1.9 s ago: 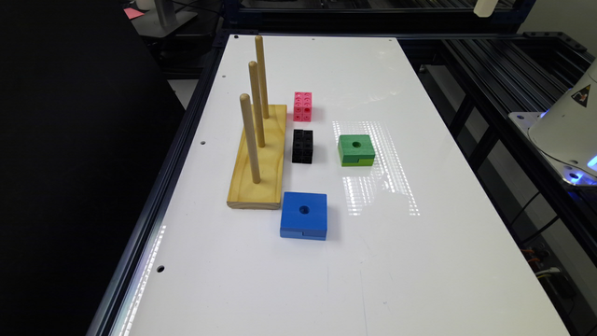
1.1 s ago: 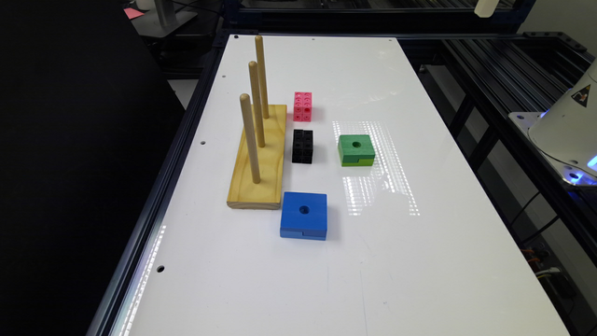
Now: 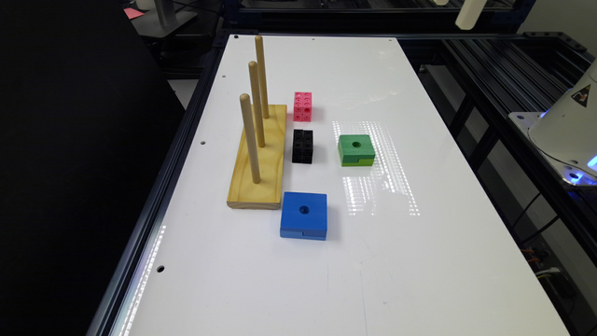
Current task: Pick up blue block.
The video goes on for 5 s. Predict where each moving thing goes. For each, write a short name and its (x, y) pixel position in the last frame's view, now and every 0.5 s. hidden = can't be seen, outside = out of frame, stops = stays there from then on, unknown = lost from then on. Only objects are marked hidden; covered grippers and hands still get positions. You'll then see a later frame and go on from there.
gripper: (453, 9) (434, 10) (423, 14) (410, 20) (404, 25) (395, 29) (378, 47) (379, 54) (379, 58) (360, 103) (351, 122)

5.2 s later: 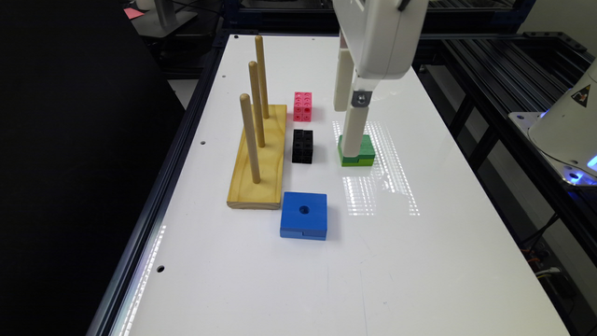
blue block with hole: (304, 216) (304, 216) (304, 216) (304, 216) (304, 216) (304, 216) (304, 216) (304, 216) (305, 214) (306, 212) (307, 203)
gripper: (347, 119) (336, 143) (331, 153) (326, 166) (317, 166) (312, 190) (306, 193) (306, 195) (305, 206) (304, 207) (304, 196)

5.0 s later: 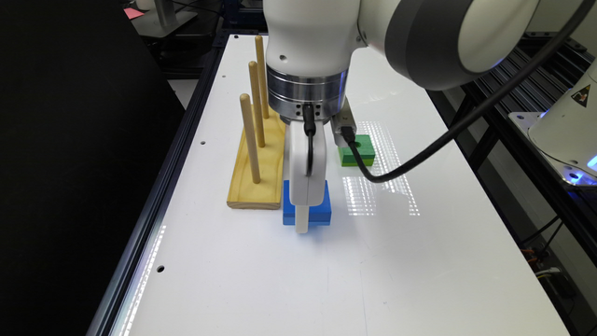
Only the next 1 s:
blue block with hole: (307, 203) (308, 184) (310, 164)
gripper: (304, 196) (305, 179) (306, 160)

